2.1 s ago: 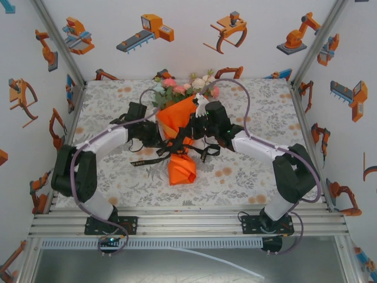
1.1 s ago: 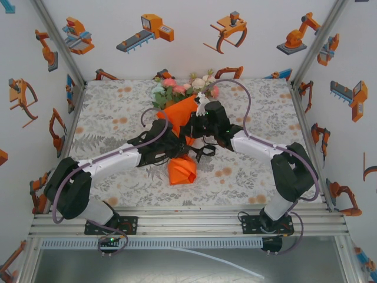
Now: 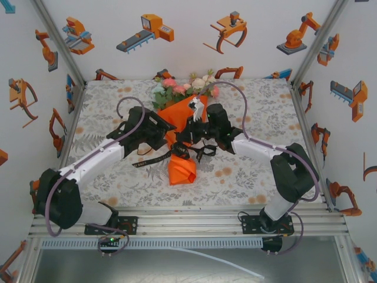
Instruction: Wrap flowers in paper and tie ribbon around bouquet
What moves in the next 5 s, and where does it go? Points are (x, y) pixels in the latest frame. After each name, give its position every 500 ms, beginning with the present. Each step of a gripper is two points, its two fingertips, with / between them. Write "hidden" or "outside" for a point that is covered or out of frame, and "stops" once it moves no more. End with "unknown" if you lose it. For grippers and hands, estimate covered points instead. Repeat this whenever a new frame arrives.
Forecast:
robot's left gripper: (158, 134)/(165, 123) (168, 128)/(168, 128) (166, 130)/(166, 130) (154, 130)/(154, 130) (151, 131)/(151, 131) (147, 133)/(147, 133) (143, 132)/(144, 131) (151, 108)/(161, 106) (176, 140)/(186, 142) (159, 149)/(166, 151) (157, 139)/(164, 138)
robot's right gripper: (177, 129)/(177, 129) (174, 133)/(177, 131) (183, 148)/(189, 144) (189, 145)/(189, 145) (178, 147)/(184, 142) (182, 139)/(182, 139) (180, 143)/(180, 143) (174, 149)/(174, 149) (183, 155)/(183, 155) (179, 162)/(179, 162) (175, 146)/(175, 146)

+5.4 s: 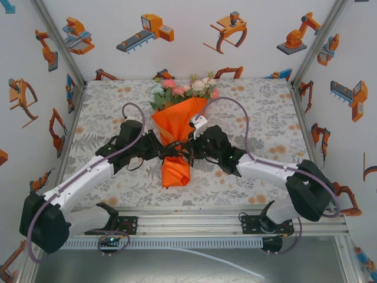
flower bouquet in orange paper: (180, 124) (180, 126) (178, 131) stops
black printed ribbon: (176, 152) (176, 156) (174, 167) (172, 168) (172, 169) (170, 171) stops
robot's left gripper: (156, 143)/(161, 141) (163, 160)/(168, 158) (156, 169)/(165, 166) (155, 129)/(165, 124) (161, 156)/(167, 155) (153, 168)/(155, 168) (150, 147)/(157, 147) (168, 147)/(175, 148) (169, 155)/(173, 155) (173, 147)/(173, 147) (168, 155)/(173, 156)
robot's right gripper: (183, 138)/(183, 138) (181, 143)/(181, 143) (179, 168)/(179, 168) (178, 171)/(178, 171) (179, 167)/(179, 167) (180, 168)/(180, 168) (177, 170)/(177, 170) (177, 169)/(177, 169) (177, 169)/(177, 169) (176, 173)/(176, 173) (175, 175)/(175, 175)

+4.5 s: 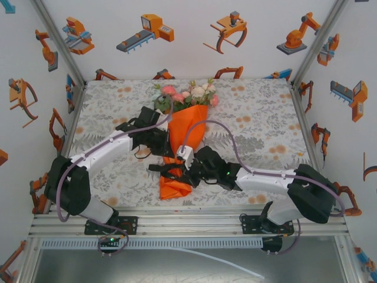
flower bouquet in orange paper: (180, 133) (180, 133) (180, 133) (180, 133) (179, 133) (178, 133) (177, 133) (176, 134) (179, 128) (182, 121) (183, 120)
black printed ribbon: (168, 171) (168, 171) (168, 171) (168, 170) (169, 167) (168, 166) (165, 169) (165, 171) (171, 165) (176, 158) (177, 155)
robot's left gripper: (173, 147)/(173, 147) (168, 155)/(173, 156) (169, 152)/(169, 152) (170, 149)/(170, 149) (163, 147)/(169, 148) (164, 152)/(170, 153) (162, 154)/(168, 154) (162, 163)/(162, 163) (170, 143)/(170, 143) (171, 129)/(172, 129) (160, 128)/(167, 128)
robot's right gripper: (176, 173)/(176, 173) (175, 175)/(175, 175) (175, 175)/(175, 175) (175, 174)/(175, 174) (177, 155)/(177, 155) (174, 158)/(174, 158) (169, 173)/(169, 173) (169, 176)/(169, 176) (172, 169)/(172, 169) (181, 154)/(181, 154) (179, 139)/(179, 139)

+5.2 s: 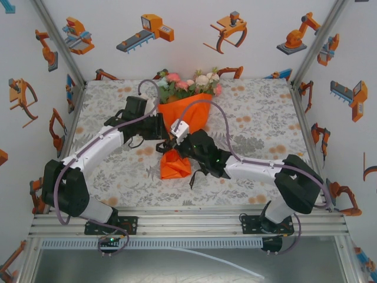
robot's left gripper: (159, 128)/(166, 128) (151, 130)/(161, 128) (152, 142)/(160, 137) (151, 147)/(153, 145) (154, 139)/(154, 139) (157, 136)/(157, 136) stops
robot's right gripper: (169, 137)/(169, 137) (159, 139)/(159, 139) (160, 143)/(160, 143) (159, 144)/(159, 144) (184, 126)/(189, 124) (175, 143)/(179, 142) (170, 138)/(175, 135) (167, 139)/(172, 136) (169, 140)/(171, 139) (174, 131)/(174, 131) (177, 130)/(180, 129)

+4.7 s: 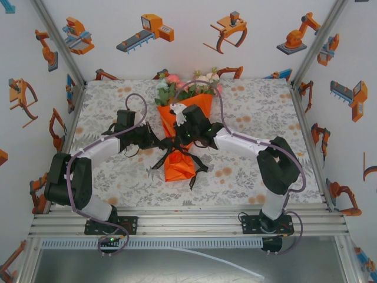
robot's left gripper: (158, 136)/(158, 136) (160, 137)/(160, 137) (161, 137)/(161, 137) (161, 137)/(161, 137) (161, 137)/(161, 137) (162, 137)/(162, 137) (162, 137)/(162, 137) (162, 137)/(162, 137) (162, 137)/(162, 137) (170, 137)/(170, 137) (171, 130)/(171, 130)
robot's right gripper: (174, 132)/(175, 132) (178, 136)/(183, 133) (176, 142)/(182, 138) (175, 139)/(184, 134) (175, 135)/(182, 131) (178, 138)/(182, 135) (172, 141)/(178, 136) (177, 131)/(177, 131) (181, 129)/(181, 129) (177, 131)/(177, 131) (175, 135)/(175, 135)

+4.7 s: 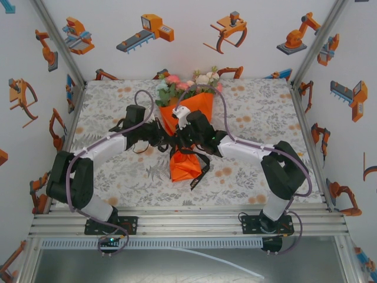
black printed ribbon: (184, 156) (184, 156) (184, 156) (184, 156) (184, 157) (182, 160) (182, 164) (182, 163) (182, 163) (183, 161) (184, 160)
robot's left gripper: (170, 133)/(170, 133) (172, 129)/(172, 129) (168, 134)/(168, 134) (168, 138)/(168, 138) (167, 137)/(167, 137) (158, 122)/(164, 119) (179, 131)/(186, 135) (181, 139)/(185, 141) (183, 136)/(185, 136) (184, 134)/(186, 135) (185, 133)/(186, 133)
robot's right gripper: (176, 132)/(176, 132) (174, 135)/(174, 135) (185, 132)/(192, 128) (168, 146)/(176, 142) (170, 140)/(173, 138) (173, 153)/(173, 153) (182, 155)/(182, 155) (183, 154)/(183, 154) (185, 154)/(185, 154) (184, 152)/(184, 152) (186, 141)/(187, 140)

